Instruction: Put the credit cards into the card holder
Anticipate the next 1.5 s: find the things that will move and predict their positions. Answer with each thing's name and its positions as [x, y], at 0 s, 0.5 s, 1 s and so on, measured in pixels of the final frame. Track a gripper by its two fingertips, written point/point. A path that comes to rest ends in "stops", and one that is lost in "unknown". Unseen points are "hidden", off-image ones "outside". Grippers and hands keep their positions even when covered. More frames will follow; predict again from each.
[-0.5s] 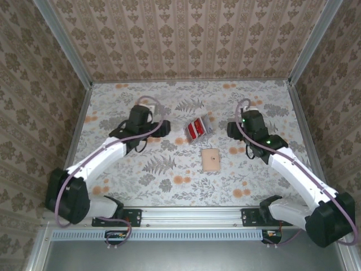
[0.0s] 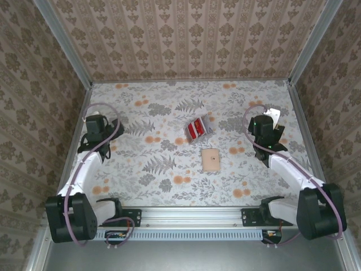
robot's left gripper: [98, 134]/[116, 125] [93, 134]/[113, 128] [105, 131]/[124, 129] [111, 130]/[130, 130]
robot's right gripper: [258, 120]/[276, 125] [255, 125]/[273, 129] [246, 122]/[265, 123] [241, 124]/[261, 124]

